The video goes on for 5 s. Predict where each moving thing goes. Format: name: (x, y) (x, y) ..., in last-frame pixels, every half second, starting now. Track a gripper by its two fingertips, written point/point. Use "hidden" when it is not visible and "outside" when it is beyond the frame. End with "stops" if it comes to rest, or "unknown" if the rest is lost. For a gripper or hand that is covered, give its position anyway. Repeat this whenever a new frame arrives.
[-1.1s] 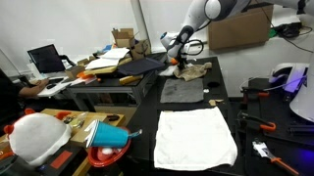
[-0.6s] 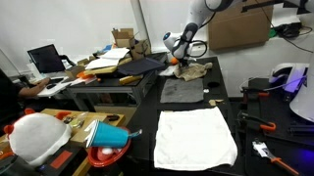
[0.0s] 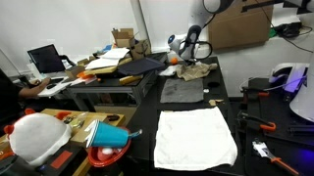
gripper: (194, 64)/(194, 64) (199, 62)/(198, 62) (198, 59)/(198, 59) (198, 57)/(198, 58) (196, 55)/(196, 55) (194, 55)/(190, 58) (187, 55)/(180, 62) (179, 55)/(174, 61) (178, 53)/(175, 59) (187, 43)/(189, 45) (194, 38)/(198, 37)

